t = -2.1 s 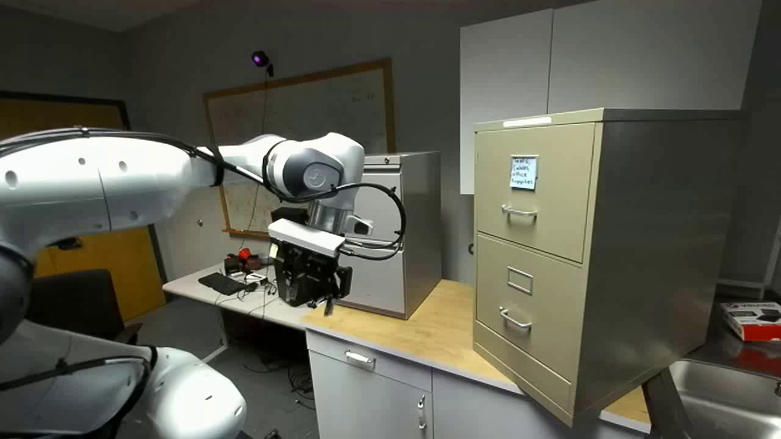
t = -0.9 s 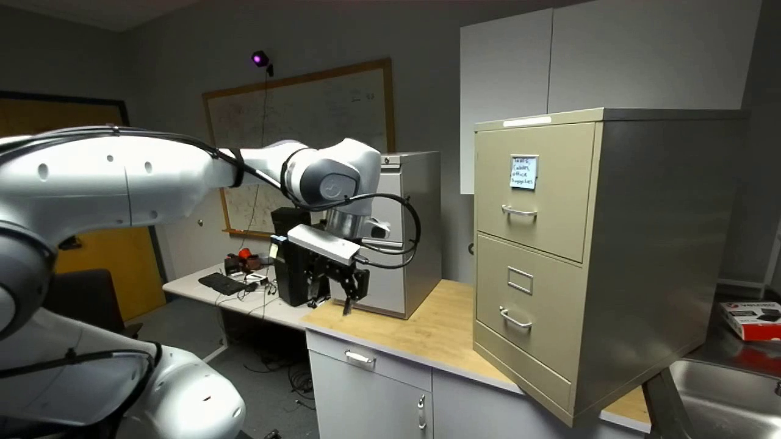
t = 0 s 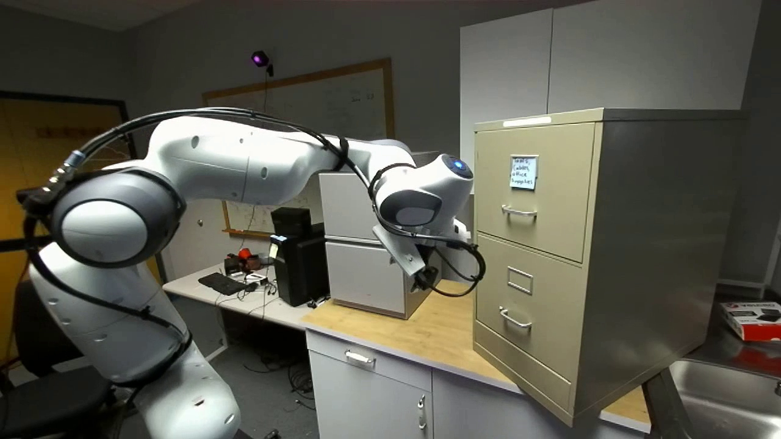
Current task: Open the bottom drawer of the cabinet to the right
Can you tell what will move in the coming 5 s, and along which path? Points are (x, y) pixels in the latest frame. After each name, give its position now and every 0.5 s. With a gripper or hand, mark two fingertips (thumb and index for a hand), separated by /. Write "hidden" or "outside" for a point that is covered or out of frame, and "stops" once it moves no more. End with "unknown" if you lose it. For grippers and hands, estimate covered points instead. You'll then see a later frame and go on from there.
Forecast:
person's hand: outside (10, 415)/(6, 428) (19, 409)/(15, 422) (30, 403)/(25, 416) (40, 398)/(34, 410) stops
gripper: (413, 290)/(393, 264) (447, 293)/(436, 261) (483, 299)/(478, 267) (483, 293)/(483, 265) (461, 341)/(466, 313) (485, 332)/(492, 304) (493, 329)/(498, 302) (498, 343)/(502, 317) (511, 341)/(520, 315) (510, 340)/(519, 314) (499, 333)/(503, 310)

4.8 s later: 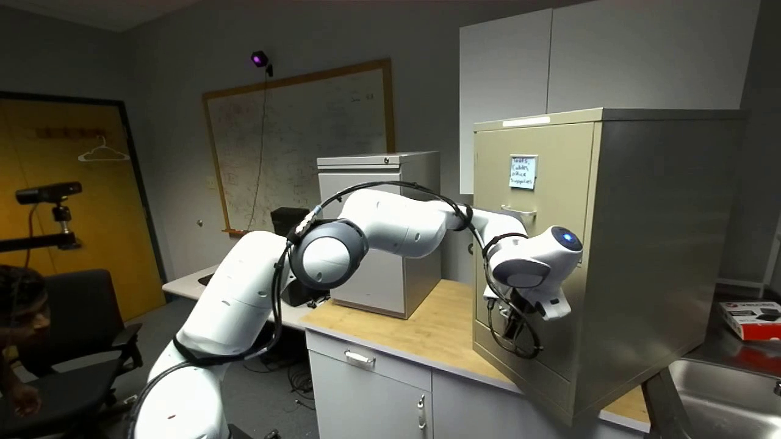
gripper: (505, 337)/(511, 312) (499, 335)/(502, 311) (500, 339)/(505, 315) (499, 339)/(507, 317) (506, 345)/(516, 322) (508, 346)/(522, 322) (498, 355)/(519, 329) (464, 353)/(486, 327) (477, 365)/(504, 344) (496, 361)/(528, 346) (515, 321)/(543, 302)

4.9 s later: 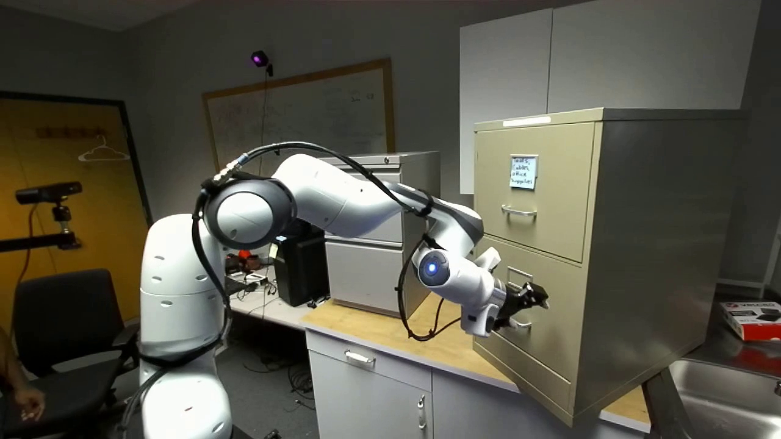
person's hand: (43, 405)/(35, 418) (47, 410)/(41, 424) (38, 418)/(29, 432) (37, 420)/(28, 434) (40, 422)/(29, 435) (43, 419)/(29, 434) (41, 416)/(29, 431) (38, 414)/(29, 428) (38, 413)/(32, 427) (42, 413)/(35, 427) (49, 411)/(43, 425)
gripper: (515, 324)/(544, 305) (510, 331)/(536, 311) (511, 326)/(534, 305) (511, 326)/(530, 303) (515, 328)/(530, 307) (520, 328)/(528, 317) (523, 329)/(527, 322) (520, 331)/(521, 329) (515, 329)/(516, 327) (508, 332)/(509, 330) (494, 337)/(495, 336)

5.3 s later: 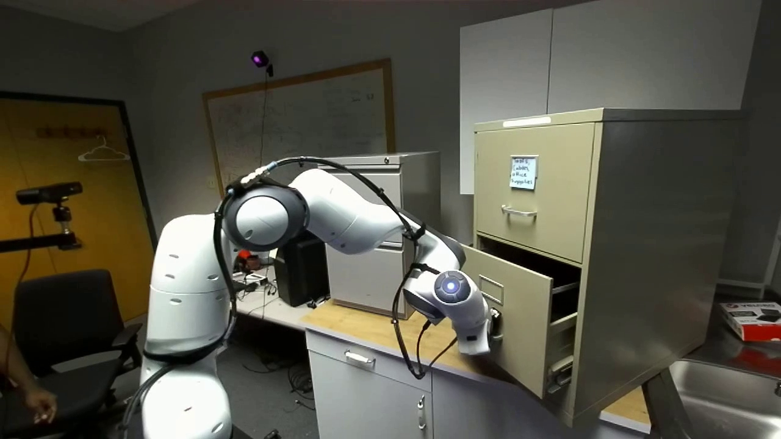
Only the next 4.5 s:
beige filing cabinet drawer: (514, 317) (507, 323) (500, 327) (493, 331) (487, 334) (484, 336) stops
gripper: (486, 340)/(488, 338) (472, 345)/(474, 344) (459, 350)/(461, 349) (444, 356)/(446, 355) (432, 361)/(433, 359) (413, 369)/(426, 358) (399, 377)/(425, 358) stops

